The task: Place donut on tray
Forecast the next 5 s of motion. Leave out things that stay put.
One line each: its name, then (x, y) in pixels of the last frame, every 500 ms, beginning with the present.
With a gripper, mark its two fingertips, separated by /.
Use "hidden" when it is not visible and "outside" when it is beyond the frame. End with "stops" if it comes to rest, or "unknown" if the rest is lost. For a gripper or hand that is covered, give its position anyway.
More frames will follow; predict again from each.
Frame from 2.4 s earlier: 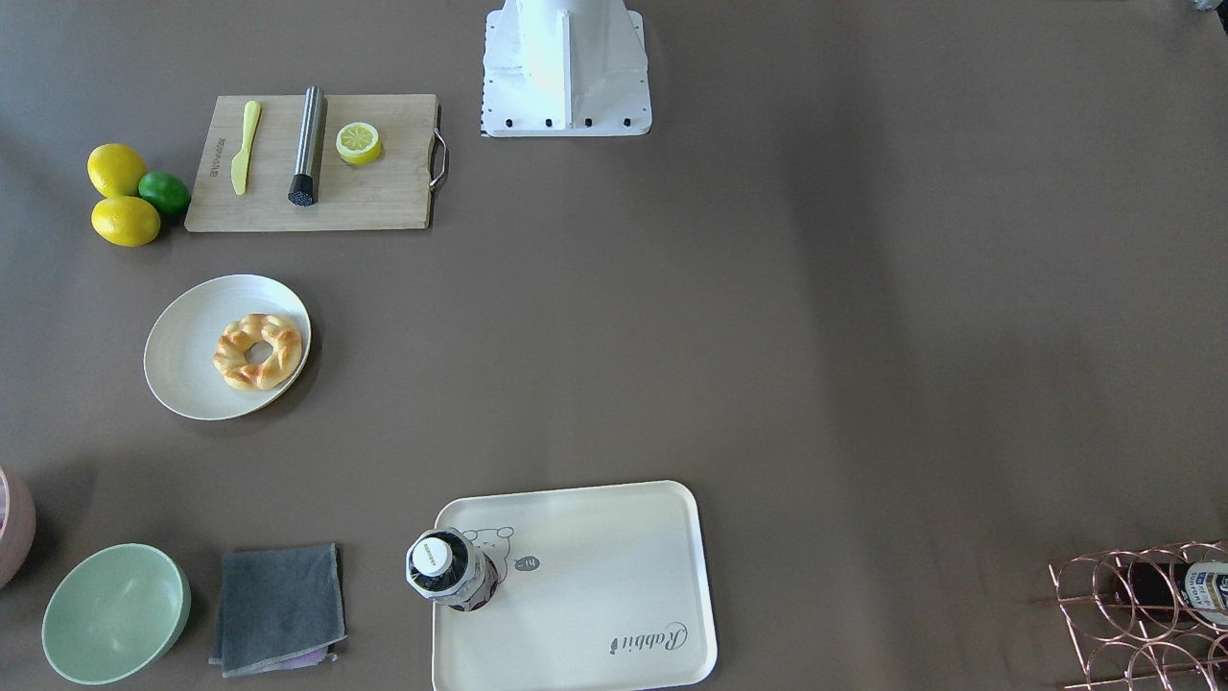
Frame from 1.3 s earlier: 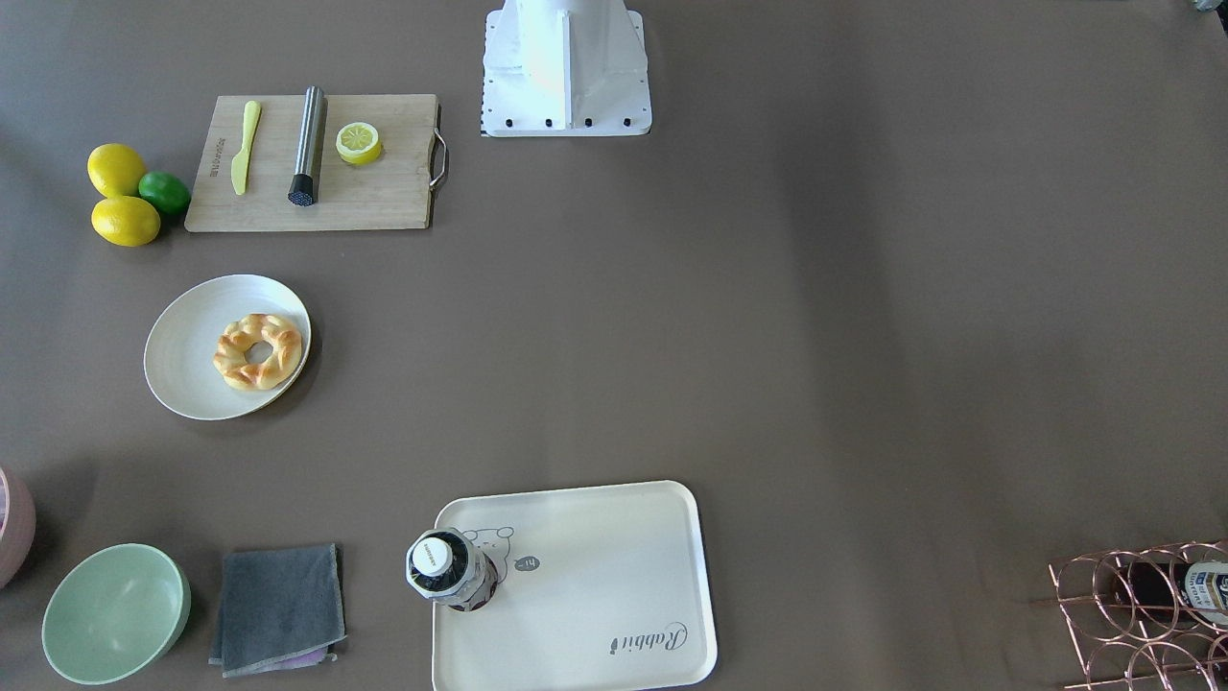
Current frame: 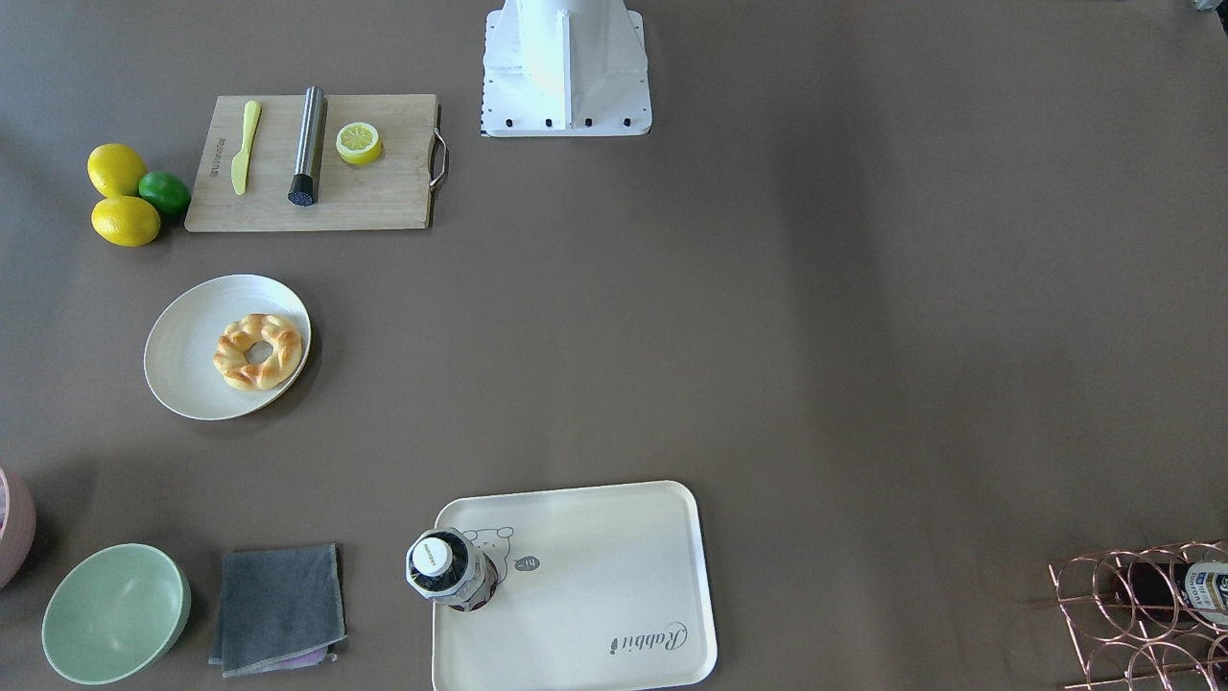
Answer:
robot's right gripper: outside outside outside outside outside outside outside (19, 284)/outside (104, 316)/(43, 329) (176, 363)/(118, 371) (189, 371)/(136, 377)

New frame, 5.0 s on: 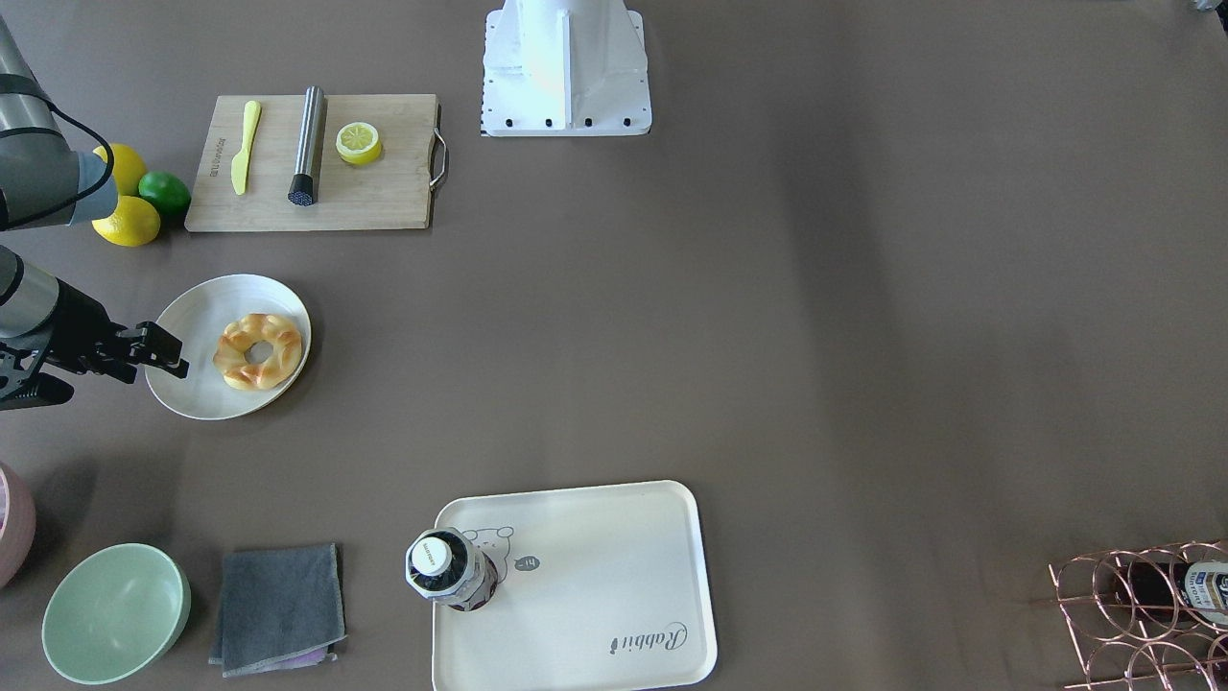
braided golden donut: (257, 351) (264, 361) (272, 370) (307, 366) (392, 339) (468, 317) (518, 312) (556, 297) (579, 269) (601, 242) (603, 235)
round white plate: (226, 347) (233, 355) (240, 363) (276, 357) (362, 326) (439, 302) (490, 297) (529, 281) (552, 252) (574, 224) (576, 218)
robot's left gripper: outside outside outside outside (1195, 195)/(1128, 177) (933, 224)/(870, 208) (758, 214)/(695, 204) (704, 201)/(644, 193) (699, 202)/(643, 198) (691, 209)/(642, 206) (681, 209)/(645, 208)
robot's right gripper: (189, 371)/(136, 377) (178, 374)/(158, 377) (176, 373)/(171, 374) (205, 359)/(202, 359) (287, 313)/(284, 314) (380, 294)/(377, 294) (446, 284)/(443, 284) (474, 259)/(471, 260) (491, 232)/(488, 232) (502, 211)/(499, 211) (503, 201)/(500, 201)

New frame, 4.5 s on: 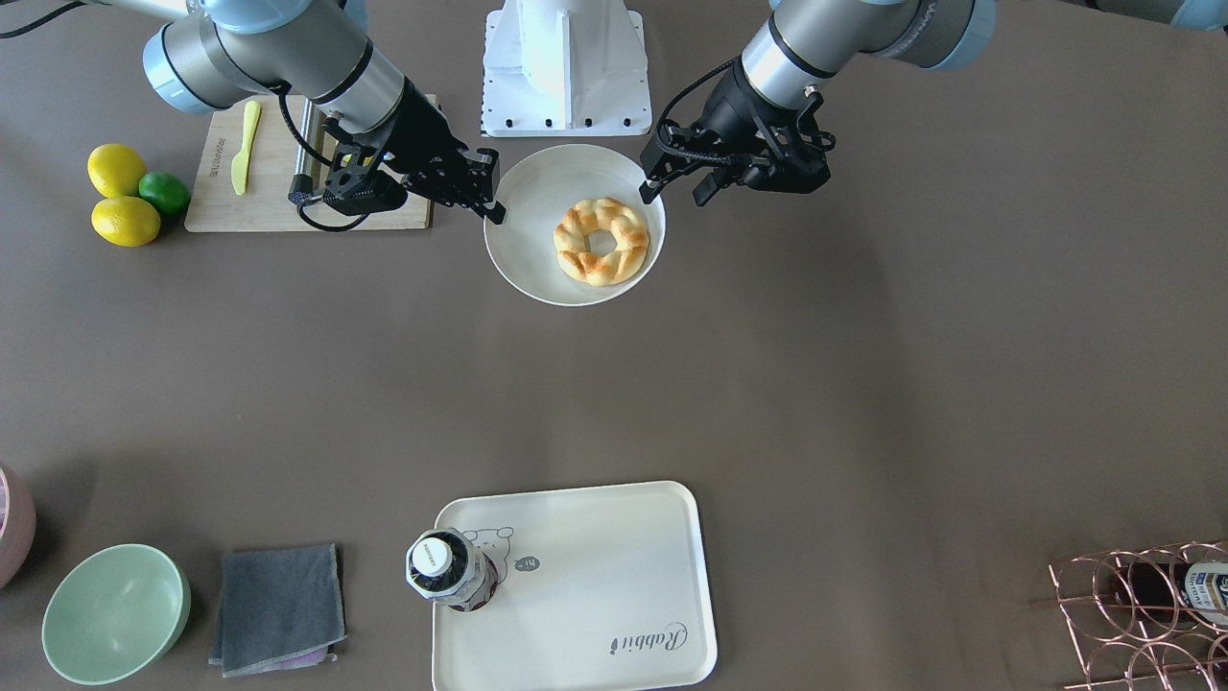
braided golden donut: (601, 242) (603, 235) (606, 229) (608, 223) (592, 233) (584, 285) (579, 339) (589, 413) (604, 559) (606, 598) (605, 618)
round white plate: (574, 225) (576, 218) (579, 211) (582, 205) (578, 205) (590, 245) (600, 289) (606, 361) (616, 505) (616, 544) (614, 563)
robot's left gripper: (692, 209)/(642, 206) (682, 209)/(645, 208) (675, 209)/(649, 209) (663, 208)/(660, 208) (656, 204)/(654, 204) (660, 215)/(658, 214) (678, 287)/(676, 287) (679, 435)/(677, 436) (705, 524)/(703, 525) (699, 551)/(697, 552) (685, 551)/(683, 552)
robot's right gripper: (502, 212)/(499, 212) (503, 201)/(500, 201) (508, 198)/(505, 199) (508, 198)/(505, 198) (518, 194)/(501, 197) (498, 189)/(442, 196) (395, 222)/(337, 224) (258, 240)/(198, 248) (103, 239)/(41, 253) (9, 225)/outside outside

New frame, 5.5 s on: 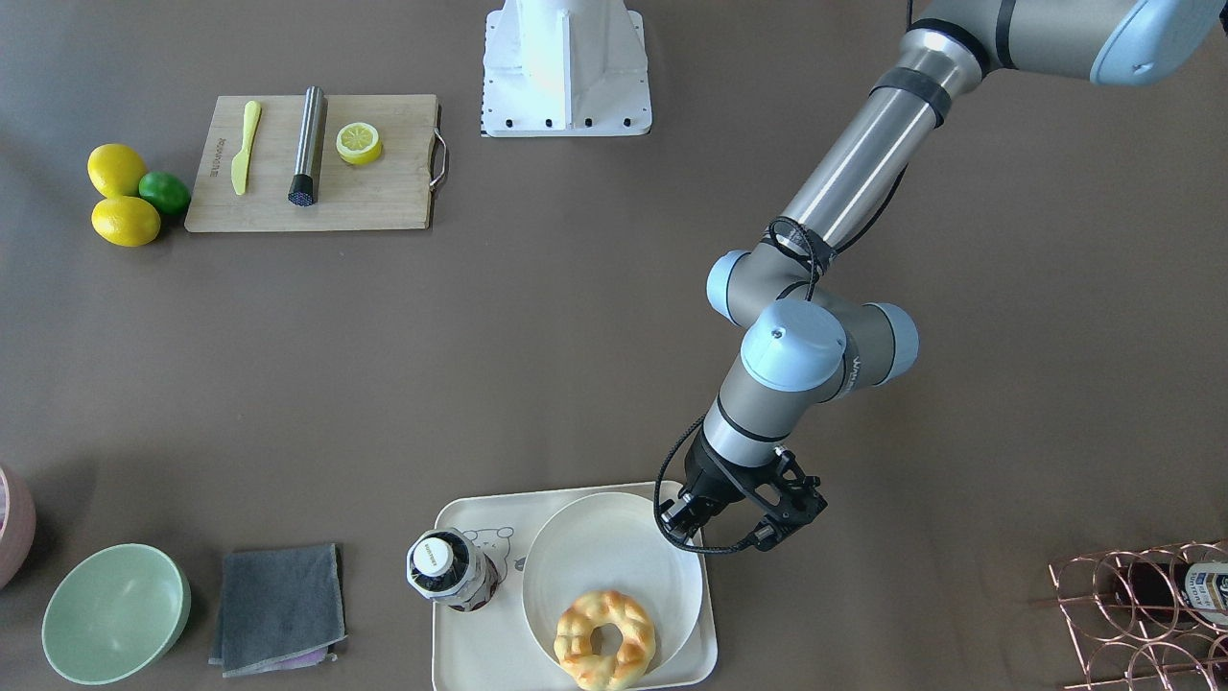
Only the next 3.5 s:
robot's left gripper: (682, 542)/(670, 548) (692, 533)/(656, 551) (771, 488)/(708, 502) (947, 418)/(871, 411) (1149, 309)/(1059, 288) outside/(1201, 208) outside outside

